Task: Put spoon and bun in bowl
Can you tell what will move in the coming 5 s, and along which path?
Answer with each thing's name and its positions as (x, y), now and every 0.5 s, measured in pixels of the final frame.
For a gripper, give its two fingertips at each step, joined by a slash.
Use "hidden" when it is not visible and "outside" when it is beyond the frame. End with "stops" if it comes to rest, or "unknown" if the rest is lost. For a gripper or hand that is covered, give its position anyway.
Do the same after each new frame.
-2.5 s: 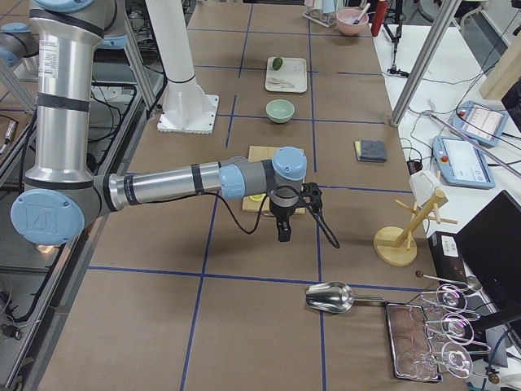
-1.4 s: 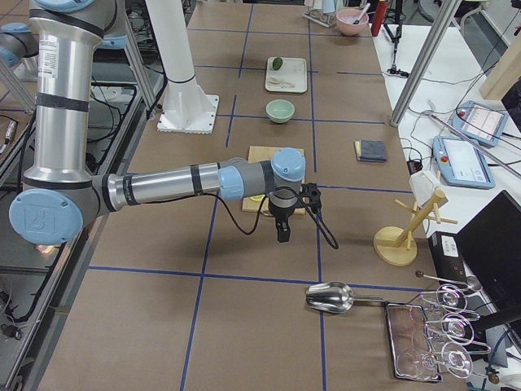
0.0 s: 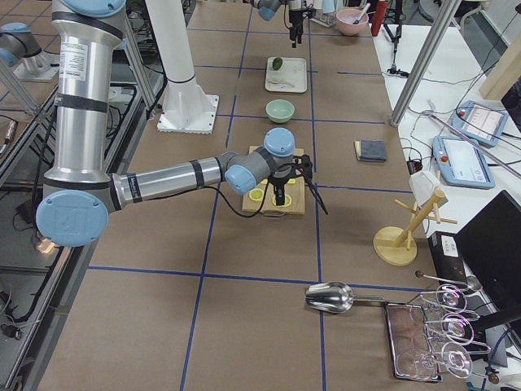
white spoon: (282, 82) (282, 82) (282, 82) (282, 82) (282, 82) (281, 83) (280, 83) (281, 82) (284, 93) (287, 104) (289, 112)
left gripper: (280, 205)/(280, 202) (278, 201)/(278, 198) (276, 197)/(276, 193) (275, 195)/(275, 191) (275, 194)/(275, 190) (274, 193)/(274, 190) (274, 193)/(274, 190) (275, 192)/(275, 189) (275, 191)/(275, 188) (274, 190)/(274, 187) (273, 186)/(273, 182)
right gripper: (294, 47)/(300, 43) (292, 64)/(297, 59) (290, 81)/(295, 76) (288, 85)/(293, 80) (287, 86)/(291, 81) (285, 87)/(288, 82) (282, 87)/(283, 84) (284, 85)/(286, 82) (287, 92)/(290, 89) (290, 99)/(294, 96) (293, 103)/(297, 100)

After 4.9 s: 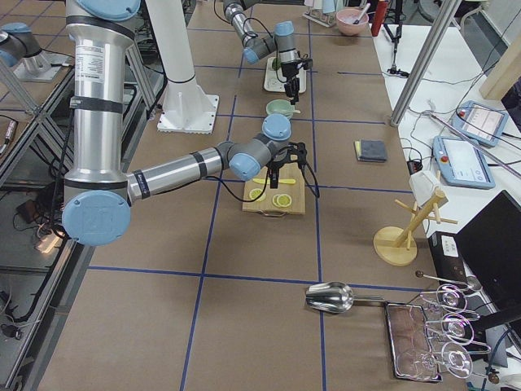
white round bun: hidden (278, 160) (278, 160) (278, 160) (278, 160) (278, 148) (277, 124) (276, 114) stops
left gripper: (274, 189)/(274, 186) (270, 171)/(271, 167) (270, 164)/(271, 159) (273, 166)/(274, 159) (276, 164)/(276, 158) (276, 150)/(276, 145) (274, 125)/(275, 120) (274, 115)/(274, 109) (274, 116)/(275, 110) (274, 117)/(275, 110) (278, 131)/(279, 125)
right gripper: (293, 105)/(297, 102) (293, 93)/(298, 89) (294, 88)/(299, 83) (294, 87)/(300, 81) (295, 86)/(300, 81) (295, 80)/(301, 74) (295, 68)/(303, 61) (295, 60)/(303, 53) (294, 57)/(303, 50) (293, 53)/(302, 46) (296, 40)/(305, 33)

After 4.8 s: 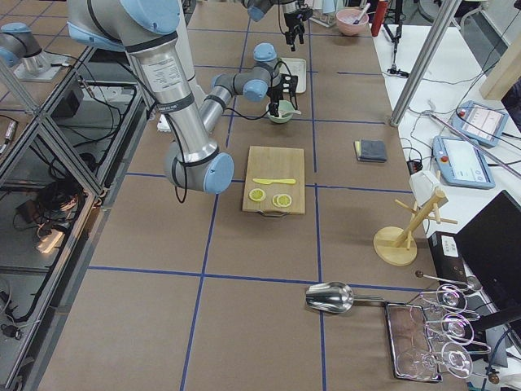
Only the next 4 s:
left gripper: (274, 117)/(275, 111) (283, 147)/(283, 141) (296, 186)/(296, 180) (295, 204)/(295, 199) (289, 216)/(289, 210) (285, 226)/(285, 220) stops
right gripper: (293, 51)/(302, 44) (299, 27)/(309, 20) outside outside outside outside outside outside outside

